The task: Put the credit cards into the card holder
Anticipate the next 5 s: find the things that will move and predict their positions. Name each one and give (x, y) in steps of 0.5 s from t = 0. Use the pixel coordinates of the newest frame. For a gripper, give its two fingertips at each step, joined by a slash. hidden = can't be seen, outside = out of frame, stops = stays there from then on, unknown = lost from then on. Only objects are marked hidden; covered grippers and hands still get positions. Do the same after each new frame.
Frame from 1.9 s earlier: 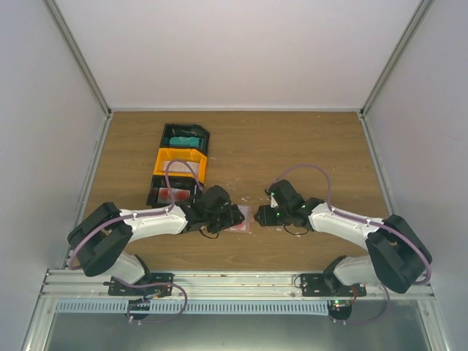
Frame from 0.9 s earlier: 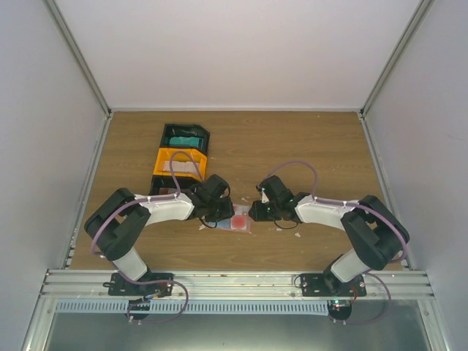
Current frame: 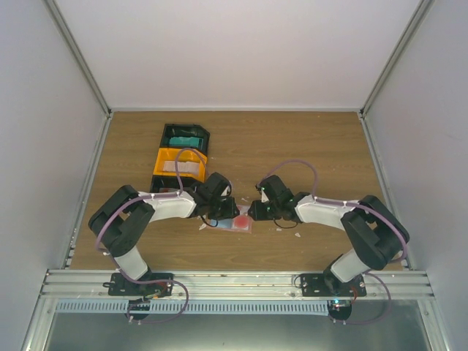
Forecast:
robot's left gripper: (234, 214)/(239, 213) (219, 198)/(235, 197) (205, 195)/(220, 194) (188, 205)/(204, 201) (168, 216)/(185, 210) (180, 169)/(197, 167) (175, 166)/(189, 163) (179, 166)/(189, 164) (184, 167)/(190, 165) (191, 165)/(197, 163) (193, 171)/(200, 168)
robot's right gripper: (249, 212)/(256, 212) (259, 197)/(273, 196) (260, 198)/(275, 198) (258, 202)/(273, 201) (258, 203)/(272, 202) (253, 201)/(267, 199) (227, 181)/(239, 179) (206, 173)/(217, 172) (200, 182)/(208, 181) stops

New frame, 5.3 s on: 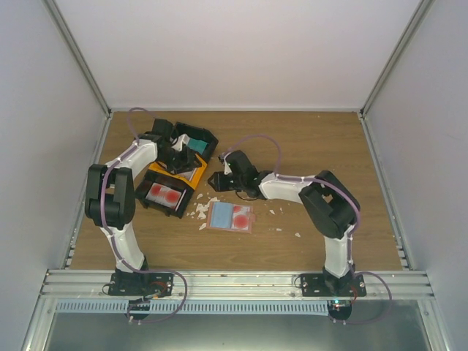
robot's left gripper: (192, 169)/(201, 165) (189, 170)/(200, 167) (192, 171)/(201, 169) (195, 172)/(201, 171) (196, 172)/(200, 171) (191, 173)/(202, 172) (196, 174)/(205, 174) (197, 173)/(203, 173) (198, 172)/(202, 172) (195, 167)/(195, 167) (187, 146)/(187, 146)
robot's right gripper: (208, 181)/(216, 180) (214, 186)/(223, 185) (214, 191)/(223, 190) (215, 191)/(224, 190) (215, 191)/(224, 190) (215, 192)/(224, 191) (216, 193)/(225, 192) (216, 194)/(225, 193) (216, 194)/(225, 193) (217, 194)/(226, 193) (220, 176)/(231, 174)

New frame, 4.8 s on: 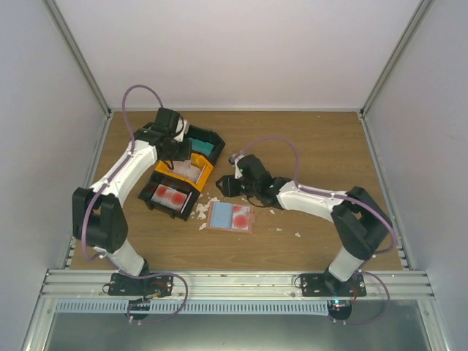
pink card holder with clear sleeves: (230, 217) (230, 217) (230, 217) (230, 217) (230, 217) (230, 217) (231, 217) (232, 217) (235, 217) (238, 216) (241, 217)
white patterned credit card: (186, 165) (208, 152) (223, 166) (237, 180) (246, 192) (246, 213) (243, 214) (239, 214) (242, 214) (246, 214) (250, 211)
credit card with red circles: (241, 218) (241, 218) (241, 218) (241, 218) (241, 218) (241, 218) (242, 218) (243, 218) (246, 218) (248, 219) (252, 218)
robot's left gripper: (187, 153)/(187, 153) (211, 155)/(211, 155) (227, 175)/(228, 175) (229, 175)/(229, 175) (210, 185)/(225, 184) (203, 216)/(216, 214) (205, 217)/(217, 215) (209, 217)/(218, 215) (213, 216)/(220, 215) (218, 215)/(225, 215) (216, 216)/(228, 215)
robot's right gripper: (217, 183)/(228, 182) (236, 163)/(248, 158) (242, 174)/(246, 172) (241, 181)/(241, 180) (251, 188)/(251, 188) (248, 215)/(248, 215) (244, 215)/(244, 215) (242, 215)/(243, 215) (246, 215)/(246, 216) (249, 215)/(249, 215) (253, 211)/(253, 211)

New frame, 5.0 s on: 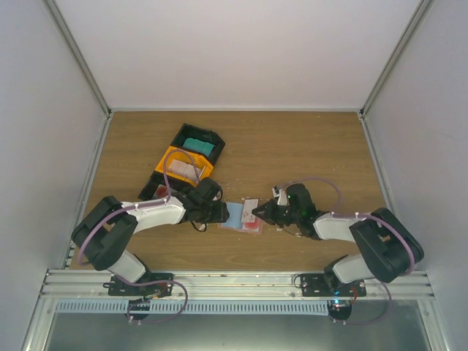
pink card holder with clear sleeves: (241, 217) (241, 217) (241, 217) (241, 217) (241, 217) (242, 217) (244, 217) (247, 218) (249, 218) stops
white patterned credit card: (250, 211) (248, 214) (246, 214) (246, 217) (243, 217) (240, 216) (241, 216) (244, 218) stops
robot's left gripper: (216, 216)/(228, 215) (218, 217)/(227, 216) (218, 217)/(226, 216) (219, 217)/(227, 216) (219, 217)/(227, 217) (221, 218)/(227, 218) (221, 218)/(226, 218) (225, 223)/(230, 223) stops
robot's right gripper: (253, 211)/(253, 212) (250, 214)/(251, 214) (249, 215)/(250, 215) (250, 219)/(251, 219) (246, 218)/(246, 219) (243, 217)/(243, 218) (241, 216)/(242, 218) (242, 212)/(251, 219) (242, 214)/(251, 219) (240, 214)/(251, 217) (246, 215)/(257, 216)

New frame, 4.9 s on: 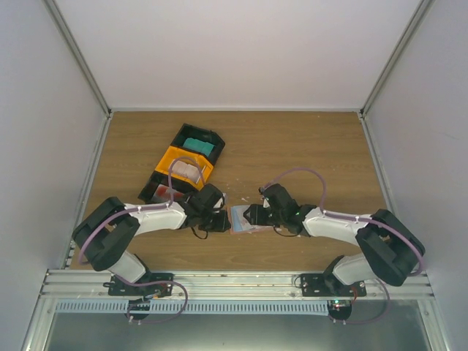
robot's left gripper: (226, 226)/(230, 226) (238, 221)/(241, 221) (239, 220)/(241, 220) (238, 220)/(240, 220) (232, 221)/(235, 221) (230, 225)/(232, 225) (230, 226)/(232, 226) (231, 226)/(232, 226) (230, 225)/(234, 224) (232, 219)/(237, 219) (232, 220)/(237, 220)
robot's right gripper: (244, 214)/(256, 215) (251, 218)/(260, 219) (252, 221)/(257, 221) (253, 221)/(253, 221) (254, 221)/(255, 222) (254, 222)/(255, 222) (250, 222)/(250, 222) (247, 224)/(249, 224) (248, 220)/(256, 220) (248, 222)/(253, 221) (251, 221)/(252, 221)

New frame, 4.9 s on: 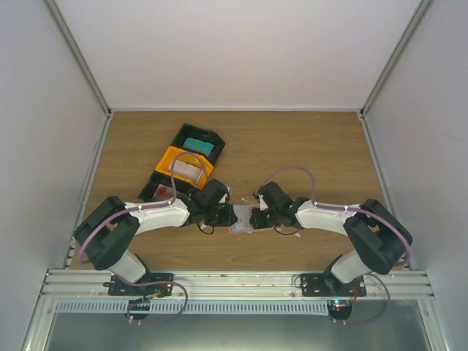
white patterned credit card: (243, 217) (243, 217) (245, 218) (252, 217) (264, 216) stops
robot's left gripper: (232, 220)/(237, 220) (234, 222)/(239, 222) (238, 222)/(245, 222) (250, 218)/(260, 219) (260, 216)/(271, 218) (233, 176)/(250, 176) (198, 168)/(214, 168) (200, 173)/(215, 174) (202, 174)/(212, 176) (203, 172)/(211, 173) (204, 171)/(210, 172)
robot's right gripper: (251, 221)/(252, 221) (251, 221)/(252, 221) (252, 219)/(258, 219) (268, 207)/(278, 208) (280, 206)/(293, 208) (269, 204)/(282, 204) (255, 197)/(268, 196) (254, 200)/(266, 199) stops

